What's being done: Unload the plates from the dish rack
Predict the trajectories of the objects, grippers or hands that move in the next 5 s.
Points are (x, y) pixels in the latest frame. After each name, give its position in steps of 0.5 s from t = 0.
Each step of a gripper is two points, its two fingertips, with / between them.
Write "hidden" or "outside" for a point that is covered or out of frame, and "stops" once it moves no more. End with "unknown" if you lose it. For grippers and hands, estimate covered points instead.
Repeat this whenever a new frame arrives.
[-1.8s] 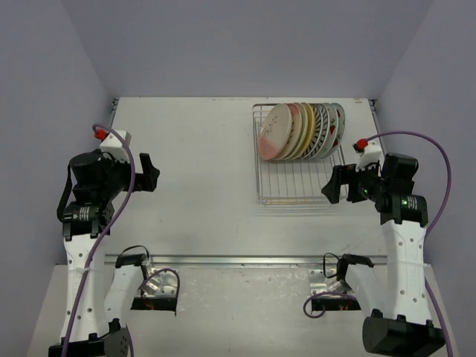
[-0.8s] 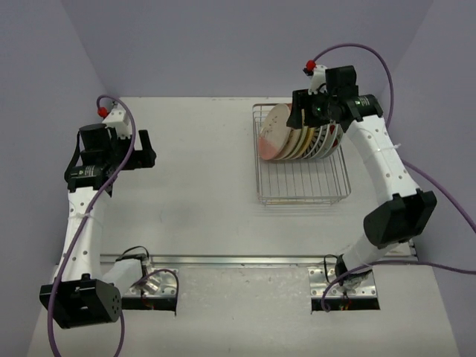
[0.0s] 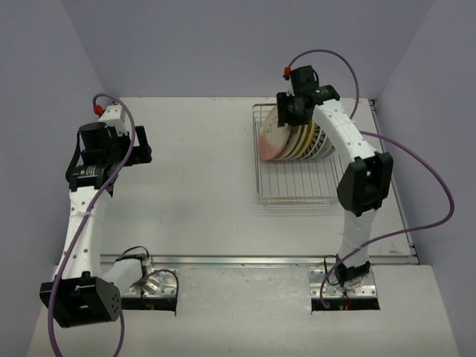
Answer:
pink and cream plate: (274, 132) (272, 130) (276, 125) (275, 120) (255, 127) (232, 151) (219, 155) (192, 141) (178, 141) stops
robot's left gripper: (121, 150)/(149, 149) (122, 155)/(150, 154) (122, 155)/(149, 154) (121, 155)/(149, 154) (163, 139)/(180, 148) (201, 152)/(208, 164) (208, 164)/(208, 164) (178, 149)/(178, 149) (168, 145)/(169, 144) (168, 143)/(168, 142) (154, 149)/(161, 145)
robot's right gripper: (280, 125)/(292, 124) (279, 129)/(284, 129) (279, 127)/(282, 127) (288, 114)/(290, 113) (264, 122)/(266, 122) (247, 146)/(248, 146) (240, 153)/(241, 153) (238, 150)/(249, 148) (246, 148)/(264, 144) stops

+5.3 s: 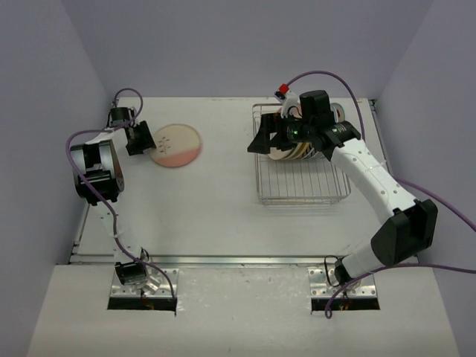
pink and cream plate: (284, 132) (284, 132) (284, 132) (284, 132) (284, 132) (284, 132) (282, 131) (280, 130) (281, 130) (285, 117) (268, 120)
robot's left gripper: (145, 151)/(155, 147) (137, 141)/(155, 138) (138, 126)/(163, 128) (140, 135)/(165, 137) (140, 135)/(165, 137) (140, 136)/(165, 137) (140, 136)/(165, 137) (141, 138)/(166, 139) (141, 140)/(166, 140) (141, 138)/(166, 138) (175, 131)/(190, 137)
robot's right gripper: (249, 148)/(268, 145) (266, 144)/(289, 139) (290, 140)/(307, 139) (290, 124)/(307, 124) (286, 118)/(301, 118) (283, 122)/(303, 121) (281, 126)/(295, 126) (279, 134)/(285, 134) (283, 134)/(285, 134) (290, 115)/(292, 115) (281, 111)/(282, 111)

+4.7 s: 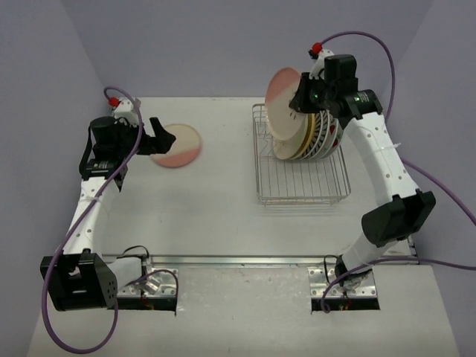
pink and cream plate: (286, 104) (253, 135) (236, 150) (213, 149) (186, 143) (162, 138) (167, 142) (172, 144) (175, 144) stops
robot's left gripper: (152, 135)/(175, 138) (188, 138)/(197, 144) (209, 156)/(211, 160) (197, 157)/(197, 158) (154, 140)/(154, 139) (150, 138)/(151, 137) (153, 146)/(155, 144) (151, 159)/(158, 153) (154, 155)/(171, 150) (143, 141)/(162, 136) (125, 113)/(151, 115)
robot's right gripper: (292, 103)/(294, 104) (261, 132)/(262, 132) (240, 151)/(240, 150) (237, 153)/(242, 151) (246, 144)/(260, 142) (249, 143)/(263, 141) (250, 144)/(264, 142) (250, 145)/(264, 143) (250, 146)/(264, 144) (264, 140)/(284, 138) (298, 125)/(315, 126)

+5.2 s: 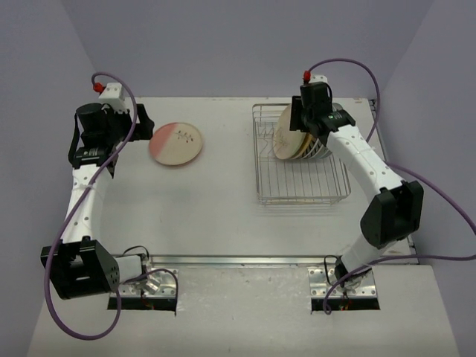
green and cream plate: (291, 131) (291, 131) (287, 131) (287, 131) (291, 127) (288, 117) (273, 125) (251, 148) (240, 157) (192, 143) (171, 139)
robot's left gripper: (127, 121)/(153, 123) (128, 123)/(154, 125) (130, 125)/(155, 127) (131, 125)/(157, 127) (133, 125)/(158, 127) (158, 119)/(176, 126) (203, 136)/(210, 143) (221, 152)/(228, 158) (220, 158)/(220, 158) (174, 134)/(174, 133) (160, 137)/(161, 136)
robot's right gripper: (297, 122)/(313, 123) (292, 127)/(308, 127) (286, 130)/(298, 130) (285, 130)/(288, 130) (290, 128)/(293, 128) (300, 103)/(303, 103) (274, 128)/(275, 129) (255, 143)/(256, 143) (253, 145)/(254, 144) (256, 139)/(270, 142) (259, 140)/(276, 143)

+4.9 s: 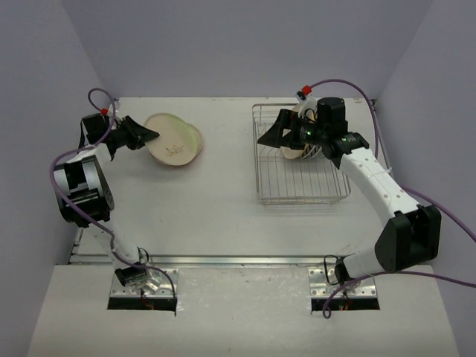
robot's left gripper: (159, 135)/(160, 134) (159, 136)/(160, 135) (151, 148)/(158, 143) (143, 150)/(156, 146) (148, 146)/(161, 142) (150, 134)/(164, 130) (154, 127)/(161, 127) (156, 146)/(161, 146) (156, 174)/(158, 174) (160, 180)/(162, 180) (162, 169)/(167, 170)
robot's right gripper: (259, 140)/(276, 143) (259, 141)/(276, 143) (259, 141)/(275, 143) (259, 141)/(275, 143) (259, 142)/(275, 143) (259, 142)/(275, 143) (259, 143)/(276, 144) (275, 136)/(298, 136) (290, 125)/(316, 125) (294, 132)/(319, 131) (297, 131)/(319, 130)

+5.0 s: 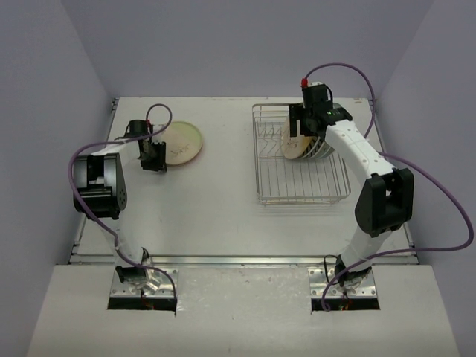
yellow and cream plate: (298, 131) (298, 131) (296, 129) (296, 129) (296, 129) (296, 129) (294, 128) (295, 130) (299, 123) (263, 130) (238, 151)
robot's left gripper: (162, 169)/(167, 170) (159, 166)/(172, 167) (156, 149)/(170, 152) (157, 151)/(172, 153) (157, 150)/(172, 153) (157, 151)/(172, 153) (159, 147)/(174, 149) (161, 146)/(175, 149) (162, 133)/(179, 137) (187, 139)/(195, 143) (206, 153)/(210, 157)
robot's right gripper: (297, 131)/(319, 130) (300, 129)/(317, 128) (297, 129)/(315, 128) (292, 124)/(311, 124) (293, 125)/(311, 124) (294, 124)/(312, 123) (294, 128)/(305, 128) (298, 132)/(300, 132) (304, 121)/(306, 121) (270, 127)/(272, 127) (242, 148)/(243, 148)

